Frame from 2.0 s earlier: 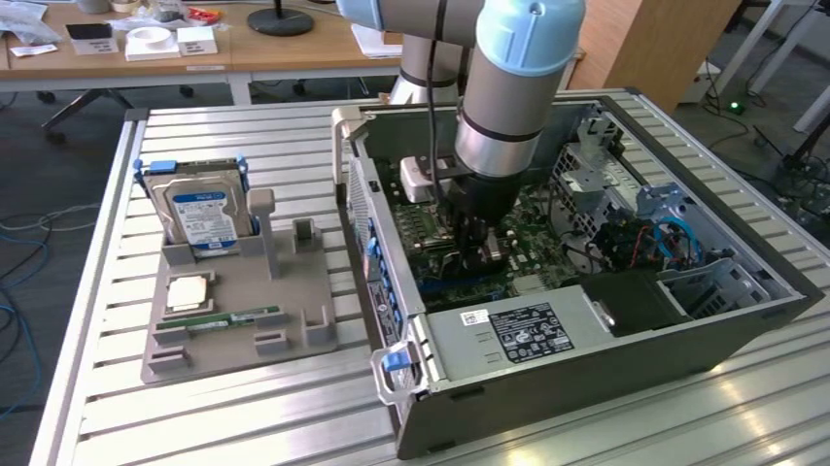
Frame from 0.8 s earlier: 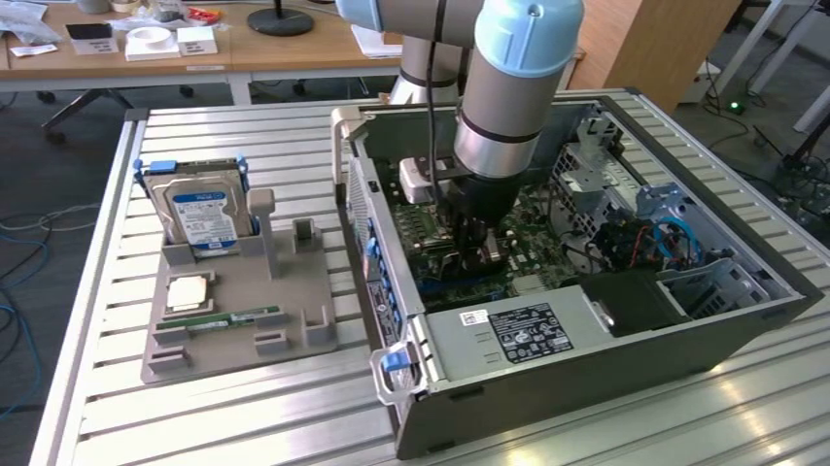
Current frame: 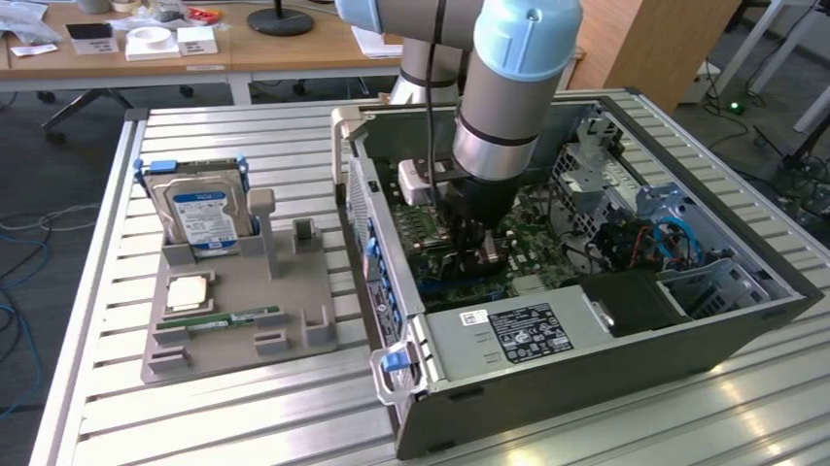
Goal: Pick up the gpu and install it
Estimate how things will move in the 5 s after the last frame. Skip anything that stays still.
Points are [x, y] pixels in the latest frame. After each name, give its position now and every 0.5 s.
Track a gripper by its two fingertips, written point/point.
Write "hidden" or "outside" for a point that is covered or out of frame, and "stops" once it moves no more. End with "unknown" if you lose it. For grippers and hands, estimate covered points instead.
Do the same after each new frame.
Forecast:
gripper: [452, 260]/[457, 271] [451, 254]/[460, 276] [450, 250]/[461, 279] [451, 246]/[463, 275] [454, 237]/[466, 266] [457, 225]/[469, 255] [460, 213]/[473, 243] [463, 203]/[477, 233] [465, 196]/[480, 226] stops

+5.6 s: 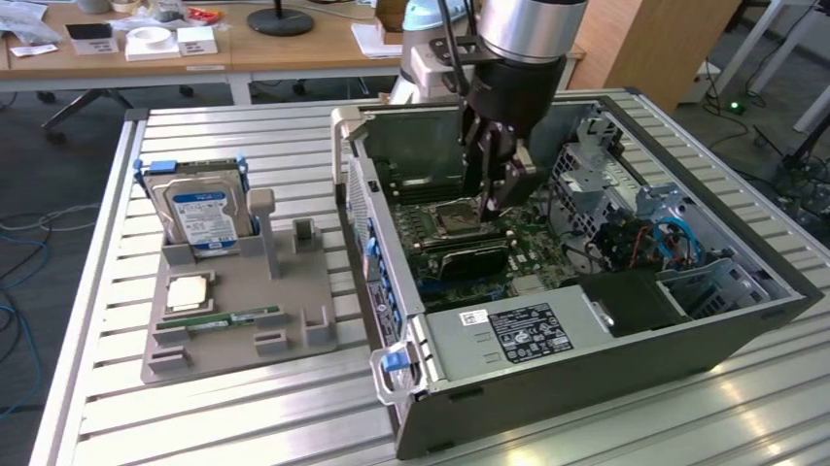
gripper: [467, 189]/[482, 219] [467, 188]/[482, 218] [467, 188]/[482, 218] [467, 188]/[482, 218] [469, 194]/[479, 214] [472, 201]/[476, 208] [474, 204]/[474, 204] [474, 204]/[474, 204] [473, 206]/[473, 207] [472, 212]/[472, 212] [472, 213]/[472, 213]

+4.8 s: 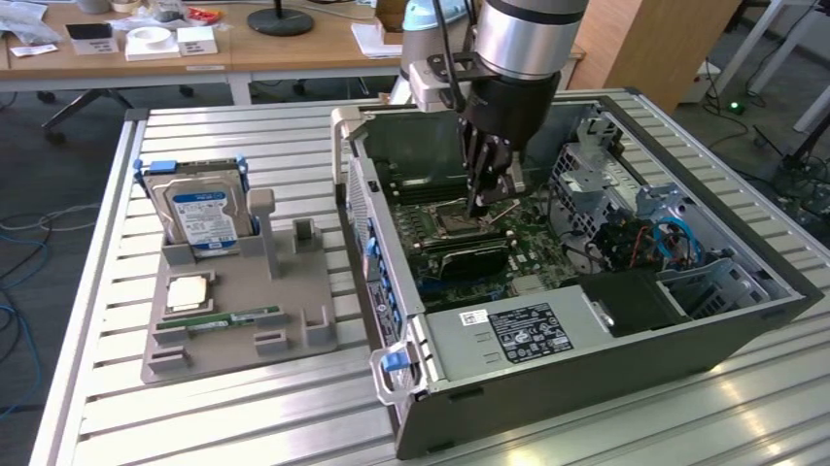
gripper: [472, 213]/[472, 213] [472, 213]/[472, 213] [470, 210]/[470, 210] [468, 213]/[468, 213] [465, 217]/[466, 217] [463, 221]/[463, 221] [462, 224]/[462, 225] [460, 228]/[460, 229] stops

